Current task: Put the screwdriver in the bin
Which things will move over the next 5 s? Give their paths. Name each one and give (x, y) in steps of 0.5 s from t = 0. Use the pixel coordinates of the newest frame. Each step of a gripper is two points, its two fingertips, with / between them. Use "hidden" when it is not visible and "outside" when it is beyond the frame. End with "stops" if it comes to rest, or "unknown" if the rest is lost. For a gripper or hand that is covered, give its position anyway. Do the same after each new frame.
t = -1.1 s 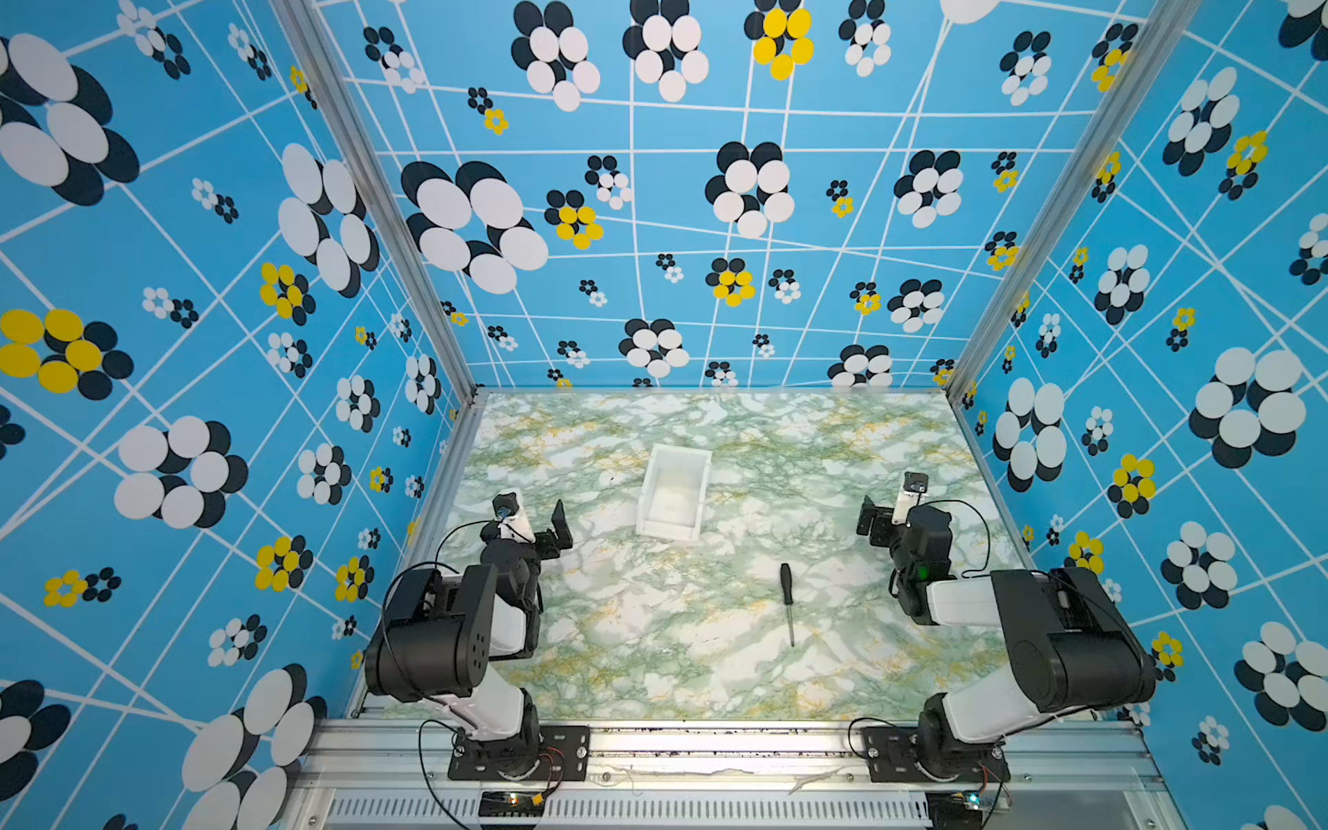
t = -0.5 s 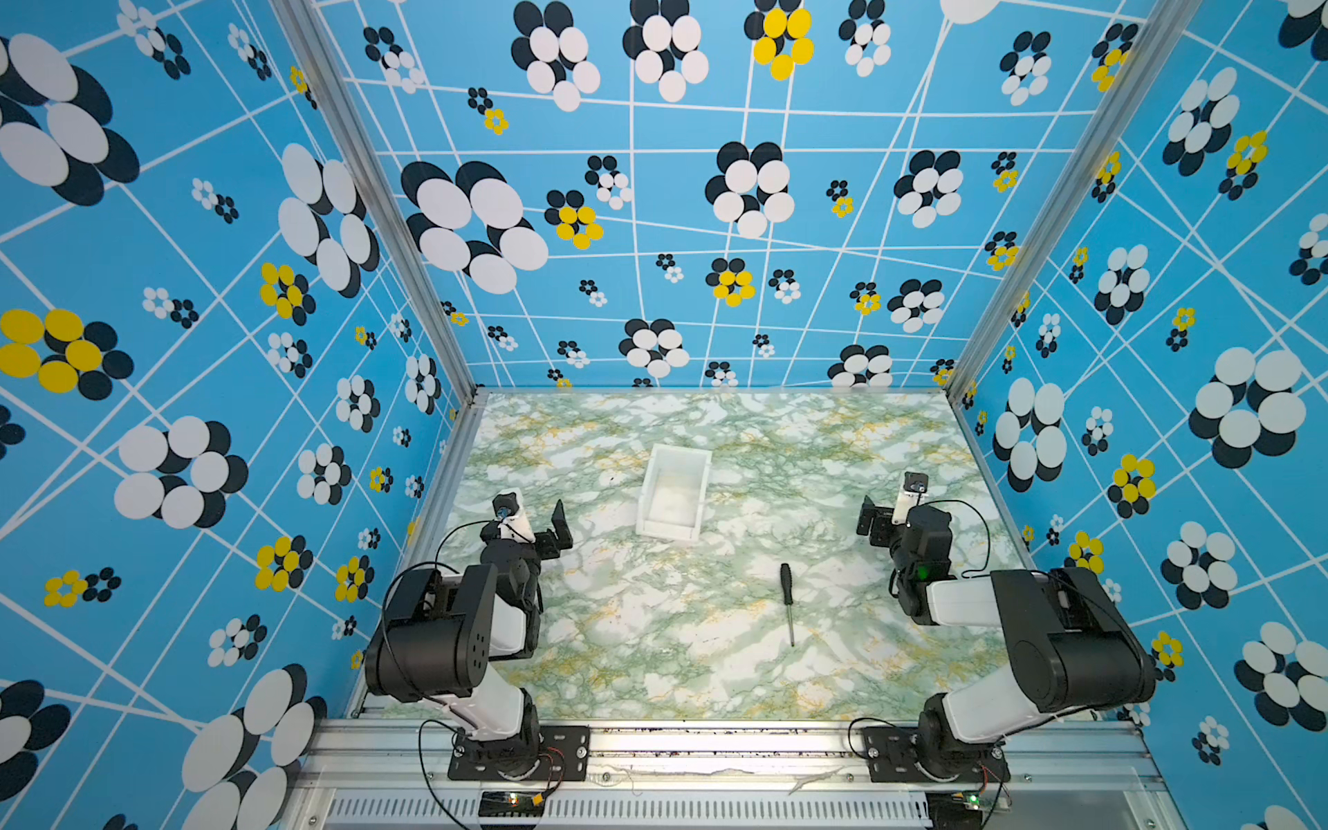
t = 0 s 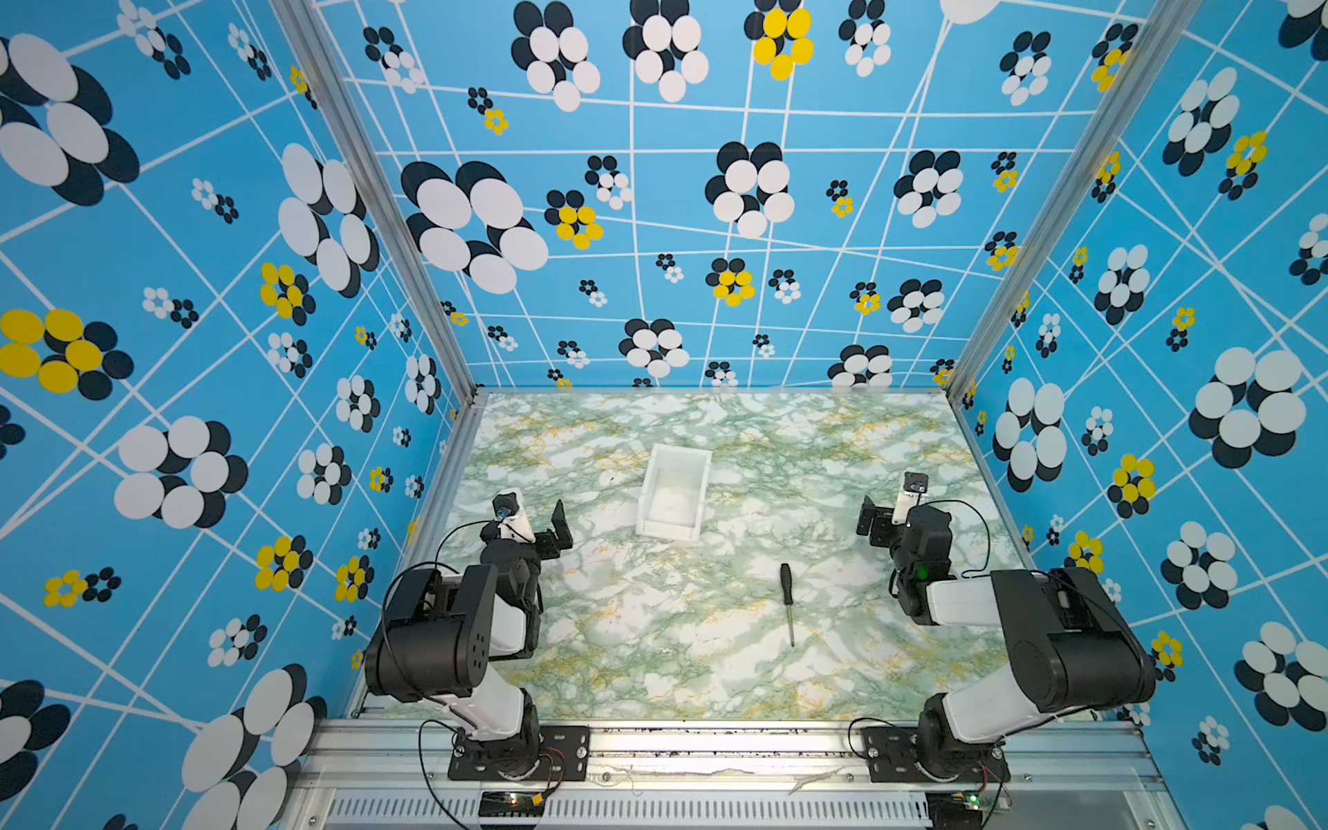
black-handled screwdriver: (789, 598) (789, 598) (789, 598) (789, 598) (789, 598) (789, 598) (789, 598) (791, 597) (788, 584) (751, 513) (703, 473)
left gripper: (560, 500)/(517, 508) (558, 498)/(517, 508) (562, 492)/(520, 499) (573, 477)/(529, 479) (593, 492)/(554, 488) (614, 493)/(581, 485) (619, 496)/(585, 488) (620, 496)/(587, 488) (619, 500)/(586, 492) (609, 498)/(577, 492) (602, 496)/(571, 492)
right gripper: (865, 496)/(909, 504) (865, 496)/(909, 504) (856, 497)/(896, 504) (840, 500)/(876, 504) (798, 549)/(830, 548) (775, 577)/(803, 574) (774, 581)/(798, 579) (776, 578)/(793, 576) (773, 565)/(788, 563) (738, 494)/(752, 492) (692, 454)/(707, 452)

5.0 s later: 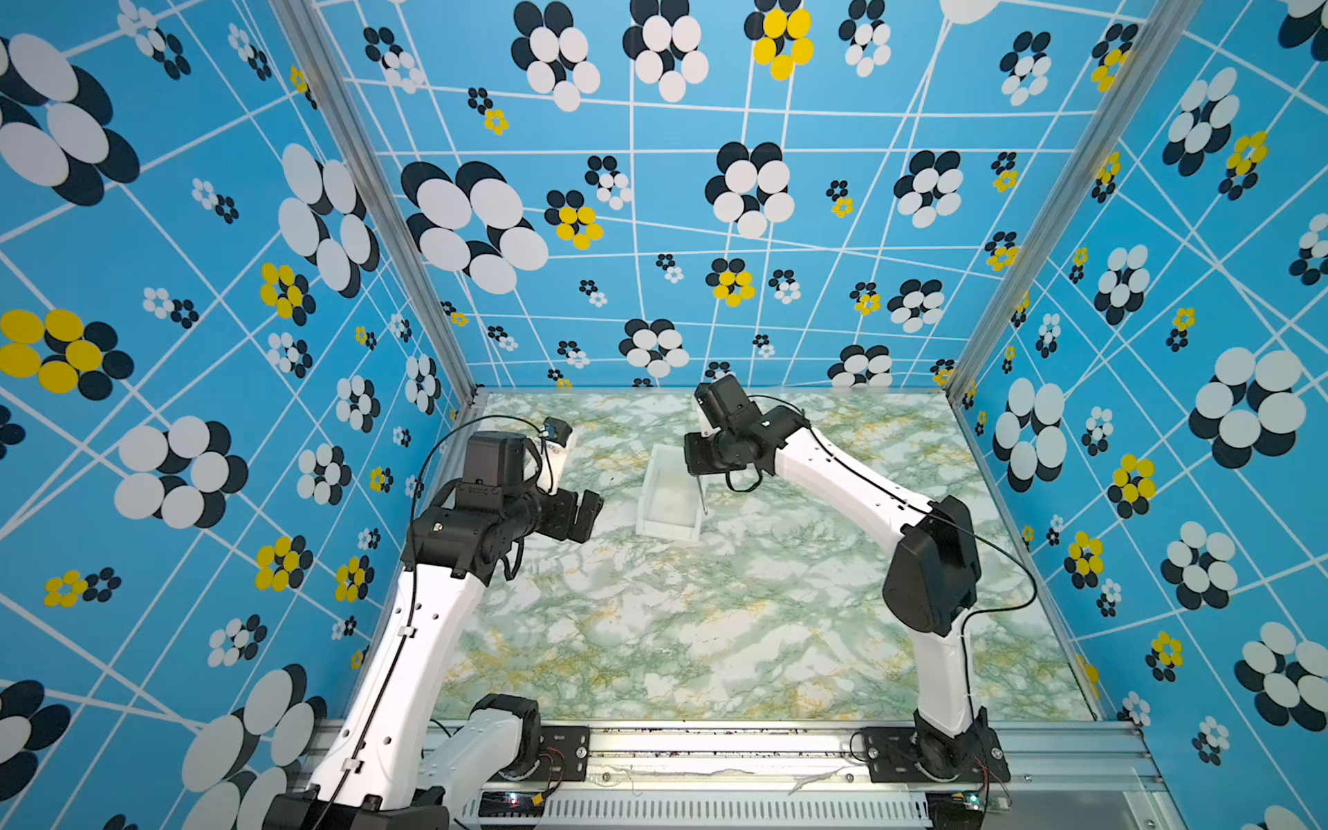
black-handled screwdriver: (699, 471) (678, 473) (672, 486) (666, 490) stops
left gripper: (602, 496)/(571, 492) (604, 496)/(573, 492) (606, 498)/(575, 494) (606, 500)/(575, 494) (606, 500)/(575, 494) (602, 495)/(571, 490) (600, 496)/(567, 491) (579, 499)/(546, 501) (566, 499)/(529, 505) stops
right gripper: (689, 452)/(703, 450) (670, 456)/(683, 454) (662, 471)/(676, 469) (660, 473)/(674, 471) (656, 471)/(679, 471) (702, 448)/(732, 447) (782, 492)/(814, 492) (845, 500)/(880, 504) (875, 500)/(914, 507) stops

